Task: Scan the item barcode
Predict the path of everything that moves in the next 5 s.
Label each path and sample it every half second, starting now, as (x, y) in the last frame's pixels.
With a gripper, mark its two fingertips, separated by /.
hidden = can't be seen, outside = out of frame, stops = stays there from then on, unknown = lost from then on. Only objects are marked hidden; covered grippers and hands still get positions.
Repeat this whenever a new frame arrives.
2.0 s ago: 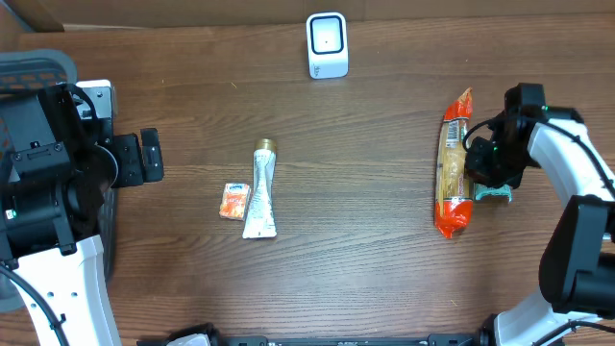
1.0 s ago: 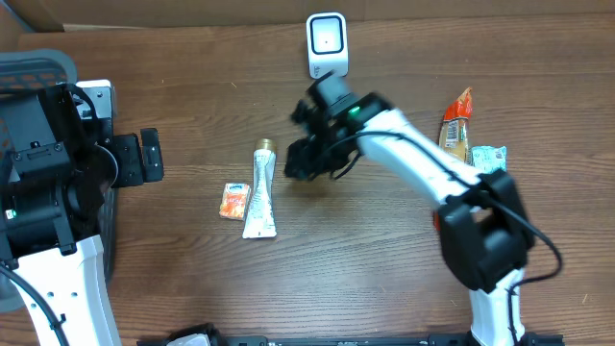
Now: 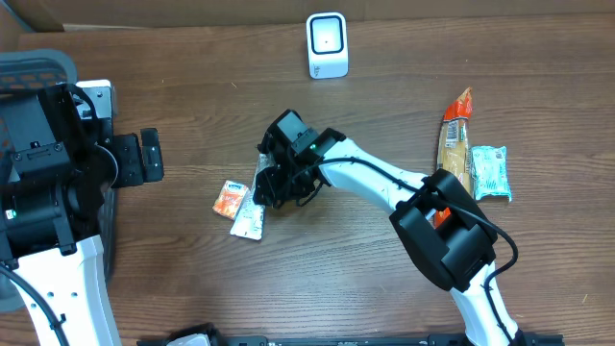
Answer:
white tube with gold cap: (258, 190) (257, 190) (322, 183) (324, 181) (330, 172) (343, 152) (350, 144) (358, 119) (374, 65) hidden (352, 18)
right gripper: (257, 201)/(258, 181) (258, 205)/(260, 185) (327, 193)/(323, 179) (324, 189)/(324, 180) (328, 180)/(330, 176) (339, 162)/(342, 162) (345, 155)/(348, 157) (353, 131)/(357, 134) (365, 69)/(369, 72) (352, 19)/(356, 17) (351, 22)/(356, 19)

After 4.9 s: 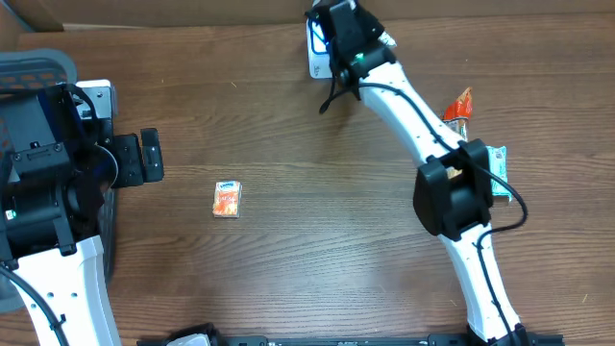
white tube with gold cap: (352, 14) (352, 31) (354, 35) (356, 72) (382, 130) (413, 174) (423, 171) stops
right gripper: (352, 19)/(357, 16) (348, 35)/(354, 31) (350, 37)/(356, 34) (348, 78)/(355, 74) (375, 131)/(381, 128) (411, 178)/(416, 173) (411, 175)/(443, 174) (387, 135)/(434, 136) (326, 128)/(360, 132) (236, 179)/(252, 187) (221, 187)/(236, 200)

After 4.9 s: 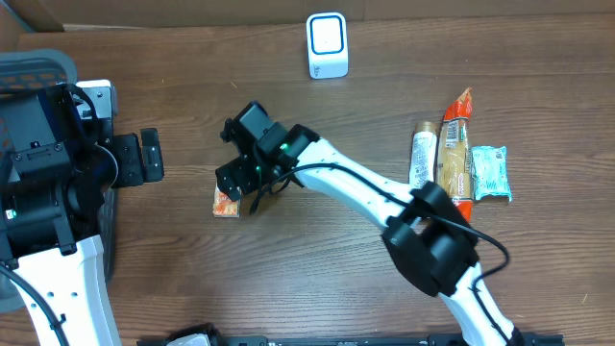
small orange tissue pack: (227, 199) (227, 199) (229, 202) (246, 198) (323, 172) (348, 162) (354, 158) (353, 157) (353, 140) (355, 99) (373, 78)
right gripper: (221, 186)/(236, 199) (220, 189)/(235, 207) (222, 193)/(235, 209) (238, 191)/(251, 203) (316, 165)/(329, 167) (348, 142)/(360, 142) (357, 140)/(367, 138) (355, 150)/(361, 148) (355, 141)/(358, 138) (357, 102)/(359, 99) (376, 84)/(378, 81)

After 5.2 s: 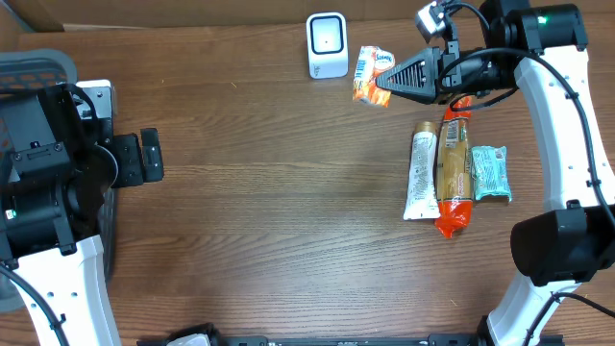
small orange tissue pack: (373, 76) (378, 77) hidden hidden hidden hidden hidden hidden (390, 126) (389, 177) (389, 187)
right gripper: (376, 82)/(378, 79) (381, 82)/(382, 78) (367, 63)/(370, 60) (342, 33)/(347, 30) (332, 29)/(338, 26) (331, 34)/(336, 31) (349, 64)/(356, 62) (368, 95)/(375, 92) (386, 126)/(394, 123) (386, 171)/(397, 169) (382, 161)/(420, 160)

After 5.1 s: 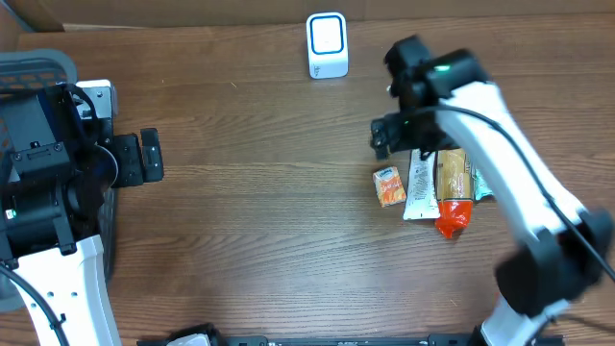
right gripper: (381, 157)/(426, 156) (419, 174)/(485, 171) (438, 141)/(510, 138) (471, 86)/(552, 82) (499, 134)/(563, 137) (486, 175)/(539, 173) (469, 184)/(519, 185) (461, 188)/(510, 191) stops

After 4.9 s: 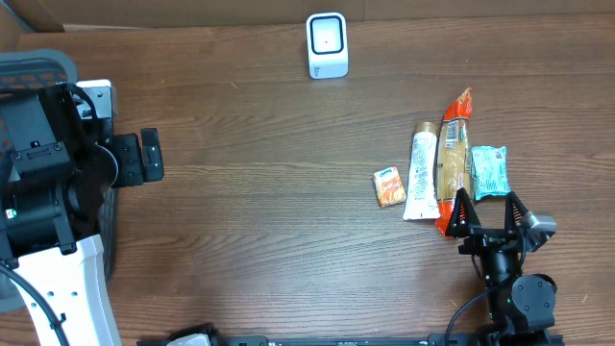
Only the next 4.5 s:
left gripper: (50, 135)/(149, 131) (50, 133)/(147, 130) (125, 135)/(206, 143) (193, 177)/(255, 196) (202, 191)/(260, 209) (195, 193)/(256, 208) (190, 194)/(252, 208) stops

